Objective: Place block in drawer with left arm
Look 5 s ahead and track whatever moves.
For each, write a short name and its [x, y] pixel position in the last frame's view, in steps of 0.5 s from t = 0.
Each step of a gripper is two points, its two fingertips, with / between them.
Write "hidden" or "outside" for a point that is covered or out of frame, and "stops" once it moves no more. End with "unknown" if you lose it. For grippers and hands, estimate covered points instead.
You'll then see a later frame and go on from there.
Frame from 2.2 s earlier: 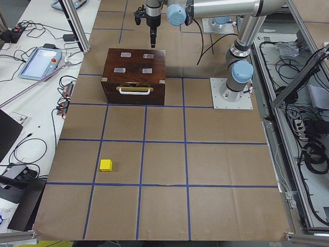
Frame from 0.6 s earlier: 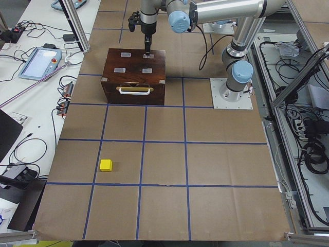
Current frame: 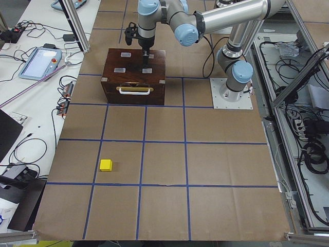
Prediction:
robot's left gripper: [144, 74]/[145, 61] [143, 89]/[145, 74] [141, 97]/[142, 81] [137, 103]/[138, 88] [136, 105]/[136, 90] [134, 105]/[135, 90] [133, 105]/[134, 90] [132, 106]/[133, 91] stops

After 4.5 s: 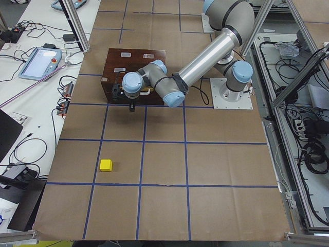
wooden drawer with white handle: [134, 81] [134, 82] [134, 84] [133, 85] [133, 87] [133, 90] [133, 92] [133, 94] [133, 97] [133, 98] [133, 100]
robot's left gripper: [133, 107]/[134, 92] [132, 108]/[133, 93] [132, 110]/[132, 95] [131, 113]/[131, 98] [130, 116]/[131, 101] [131, 119]/[131, 104] [131, 123]/[131, 108] [131, 126]/[131, 110] [131, 129]/[131, 113] [131, 131]/[131, 115] [130, 134]/[130, 118]

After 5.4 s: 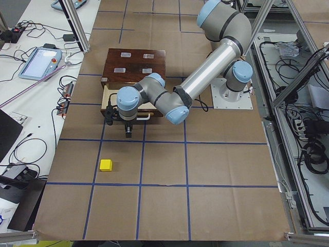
yellow block: [106, 165] [106, 165] [106, 165] [106, 165] [106, 165] [106, 165] [106, 165] [106, 161] [107, 155] [112, 142] [123, 117]
robot's left gripper: [129, 133]/[129, 117] [121, 136]/[122, 119] [113, 151]/[114, 134] [105, 164]/[107, 146] [104, 170]/[106, 153] [107, 173]/[109, 156] [109, 173]/[110, 159] [107, 171]/[108, 161] [106, 165]/[108, 155] [116, 150]/[117, 139] [132, 124]/[132, 114]

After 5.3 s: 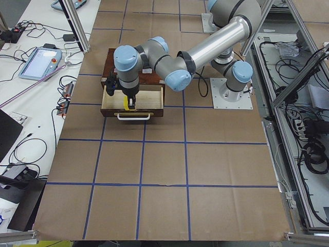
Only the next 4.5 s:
yellow block: [130, 103] [133, 97] [137, 100] [139, 102] stops
robot's left gripper: [133, 107]/[133, 98] [135, 95]/[135, 87] [138, 98]/[137, 90] [135, 99]/[135, 87] [138, 89]/[137, 76] [144, 69]/[142, 56] [151, 50]/[148, 38] [155, 42]/[154, 31] [157, 43]/[155, 33] [157, 45]/[156, 35]

